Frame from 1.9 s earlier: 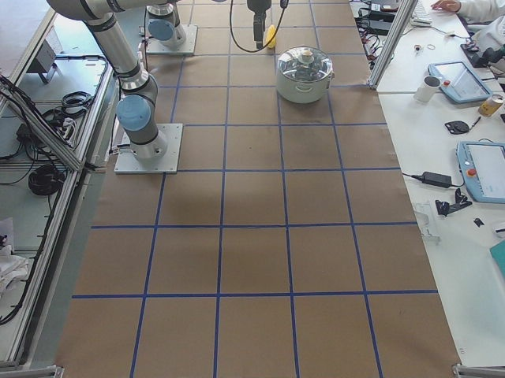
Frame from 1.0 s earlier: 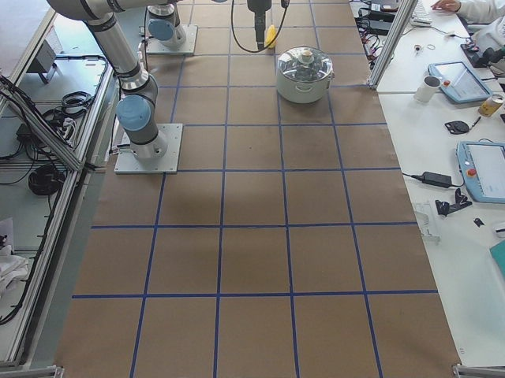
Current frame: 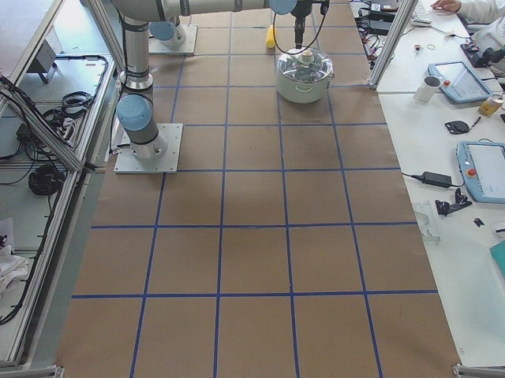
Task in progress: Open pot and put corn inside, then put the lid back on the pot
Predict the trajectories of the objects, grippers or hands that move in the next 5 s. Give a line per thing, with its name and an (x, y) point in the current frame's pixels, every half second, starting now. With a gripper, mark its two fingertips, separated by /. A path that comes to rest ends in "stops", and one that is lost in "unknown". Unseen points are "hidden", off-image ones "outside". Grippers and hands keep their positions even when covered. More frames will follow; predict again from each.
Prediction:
glass pot lid: (305, 63) (305, 63) (305, 63) (305, 63) (305, 63) (303, 58) (301, 50) (292, 50) (278, 55) (265, 60) (265, 60)
left gripper: (298, 48)/(298, 41) (303, 57)/(303, 49) (306, 60)/(306, 53) (307, 60)/(307, 54) (307, 60)/(307, 54) (306, 54)/(306, 49) (304, 46)/(304, 41) (295, 46)/(295, 41) (283, 50)/(283, 46) (271, 54)/(271, 50) (271, 54)/(271, 50)
right gripper: outside outside outside outside outside outside (262, 36)/(281, 36) (263, 32)/(280, 32) (265, 25)/(277, 25) (268, 19)/(276, 19) (281, 20)/(290, 19)

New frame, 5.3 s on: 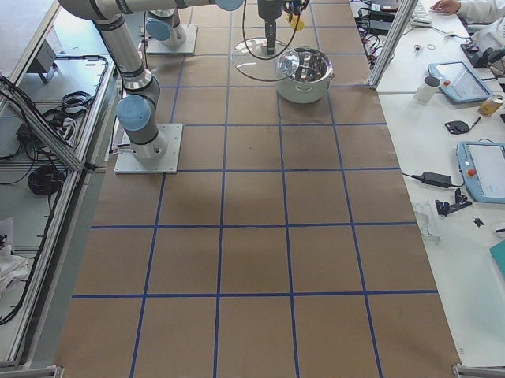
glass pot lid: (265, 60) (265, 60) (265, 60) (265, 60) (265, 60) (265, 60) (267, 59) (278, 55) (289, 51) (296, 53) (300, 57)
yellow corn cob: (296, 22) (303, 34) (309, 46) (313, 55) (311, 59) (308, 65) (304, 73) stops
left gripper: (271, 54)/(271, 50) (271, 54)/(271, 50) (271, 54)/(271, 50) (271, 54)/(271, 50) (271, 54)/(271, 50) (271, 54)/(271, 50) (273, 54)/(272, 49) (283, 50)/(282, 45) (293, 46)/(293, 41) (299, 48)/(299, 43) (304, 51)/(304, 47)
right gripper: (290, 20)/(300, 20) (297, 32)/(306, 31) (303, 43)/(313, 42) (307, 52)/(317, 51) (305, 56)/(315, 55) (303, 58)/(315, 57) (301, 57)/(317, 57) outside outside outside outside

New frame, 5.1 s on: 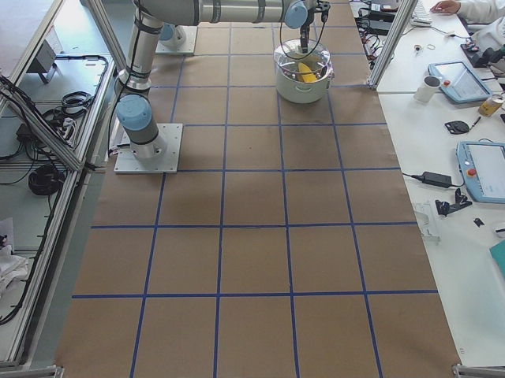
left gripper: (305, 52)/(305, 47) (307, 56)/(307, 51) (307, 57)/(307, 52) (307, 58)/(307, 53) (307, 59)/(307, 54) (308, 60)/(307, 54) (308, 60)/(308, 54) (307, 59)/(306, 52) (304, 57)/(303, 49) (301, 54)/(300, 46) (283, 51)/(282, 44)

